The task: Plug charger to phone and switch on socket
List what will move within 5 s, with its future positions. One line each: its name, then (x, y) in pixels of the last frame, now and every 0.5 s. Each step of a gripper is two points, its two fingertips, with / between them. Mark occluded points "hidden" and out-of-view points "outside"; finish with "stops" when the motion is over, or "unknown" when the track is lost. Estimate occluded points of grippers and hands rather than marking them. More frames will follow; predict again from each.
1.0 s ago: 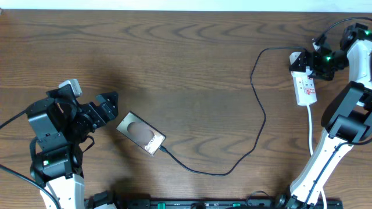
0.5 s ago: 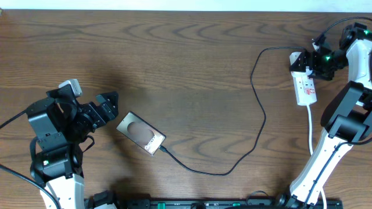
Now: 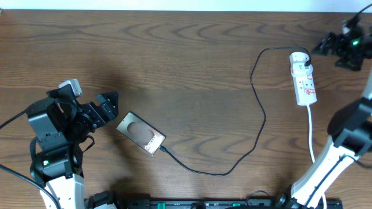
robot's left gripper: (93, 102)/(117, 93) (93, 102)/(117, 93) (93, 102)/(117, 93) (93, 102)/(117, 93) (97, 101)/(121, 93) (114, 109)/(143, 113) (88, 114)/(125, 120) (105, 112)/(137, 118) (106, 118)/(136, 122) stops
robot's right gripper: (315, 50)/(337, 62) (334, 35)/(361, 50) stops

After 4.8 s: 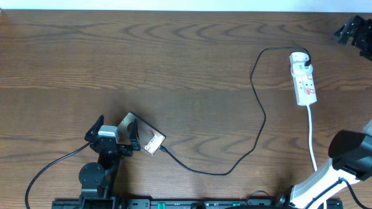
robot's right gripper: (334, 36)/(361, 51) (334, 36)/(361, 51) (335, 43)/outside (340, 81)/outside (302, 58)/(348, 51) (263, 101)/(299, 91) (254, 121)/(284, 114) (258, 122)/(289, 116) stops

